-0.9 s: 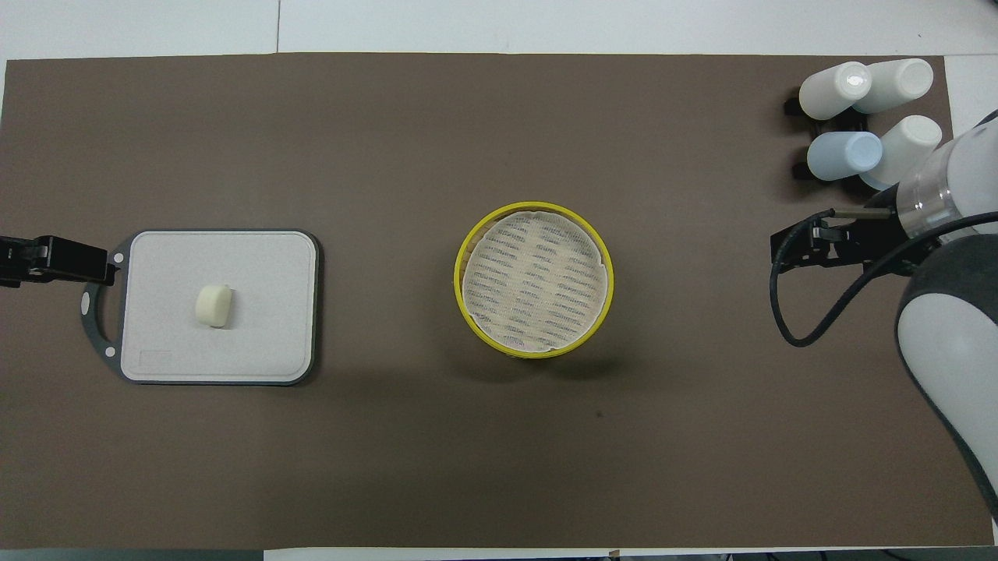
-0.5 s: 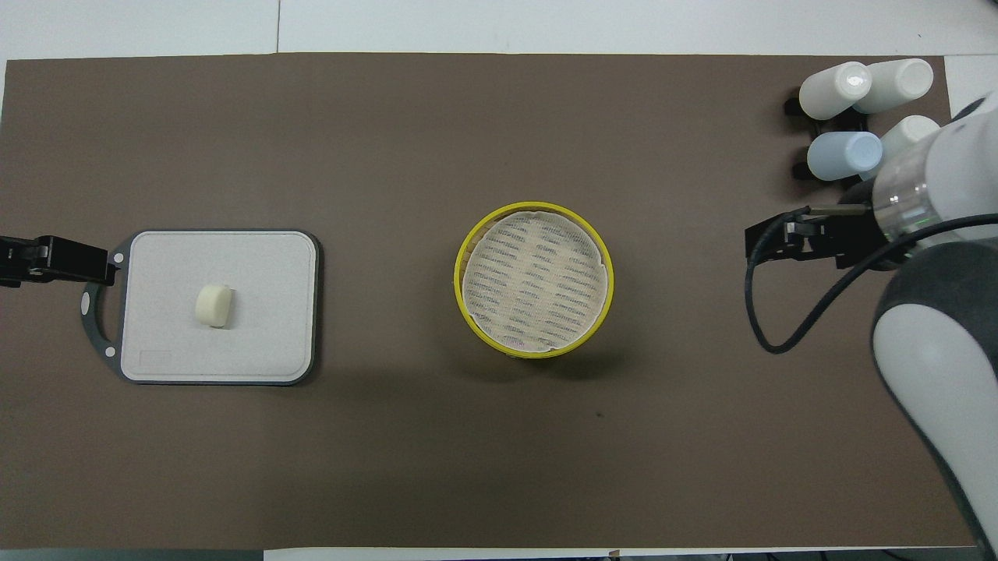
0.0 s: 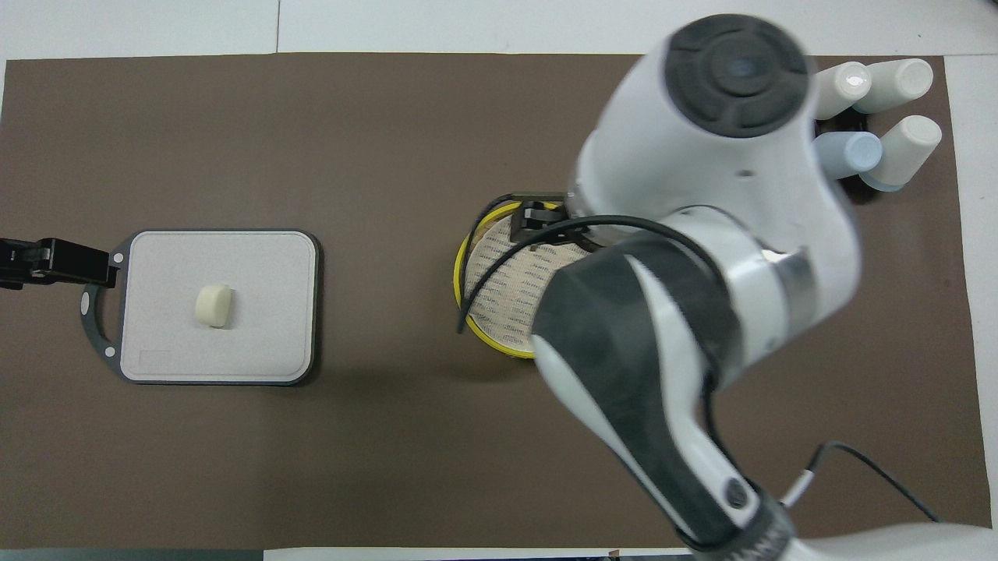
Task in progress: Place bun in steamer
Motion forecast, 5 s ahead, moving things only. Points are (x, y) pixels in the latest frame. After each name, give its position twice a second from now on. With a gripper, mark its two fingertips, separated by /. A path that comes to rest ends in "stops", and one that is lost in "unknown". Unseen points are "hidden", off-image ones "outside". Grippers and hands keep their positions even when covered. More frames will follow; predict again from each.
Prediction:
small white bun: (214, 305) (214, 305) (214, 305) (222, 289) (261, 224) hidden hidden (510, 282) hidden hidden hidden
woven steamer lid with yellow rim: (533, 279) (533, 279) (535, 279) (564, 272) (687, 237) (809, 213) (816, 212) (789, 207) (659, 216) (542, 253) (538, 264)
robot's left gripper: (120, 279)/(39, 279) (227, 320)/(171, 314) (228, 316)/(194, 312) (215, 307)/(199, 305) (299, 227)/(281, 232) (494, 261)/(476, 266) (517, 283)/(498, 289) (507, 269)/(453, 288) (272, 242)/(202, 262) (148, 267)/(71, 274) (148, 288)/(69, 290)
robot's right gripper: (548, 253)/(475, 249) (492, 272)/(430, 274) (479, 292)/(448, 294) (481, 286)/(475, 286) (624, 246)/(618, 248) (714, 233)/(707, 235) (714, 233)/(707, 235) (702, 232)/(696, 234) (530, 243)/(524, 244) (470, 267)/(464, 268) (469, 289)/(463, 290)

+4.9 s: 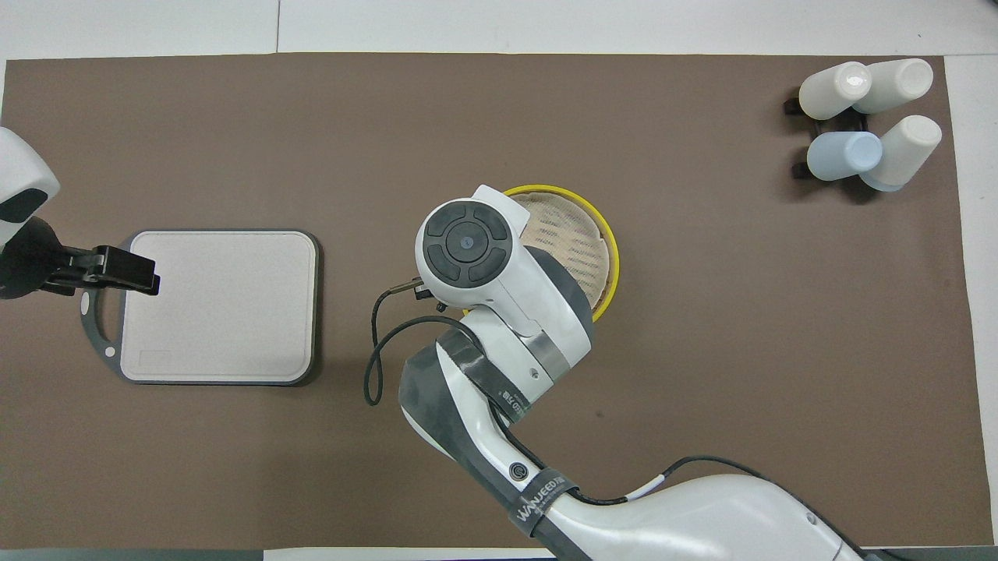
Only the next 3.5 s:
robot's left gripper: (148, 286)/(70, 288) (137, 286)/(57, 288) (130, 278)/(48, 280) (129, 278)/(47, 279) stops
robot's right gripper: (468, 287)/(463, 288) (468, 288)/(462, 290) (464, 296)/(458, 298) (476, 298)/(450, 304) (567, 240)/(500, 244) (840, 248)/(753, 253) (899, 263)/(812, 266) (906, 253)/(822, 254)

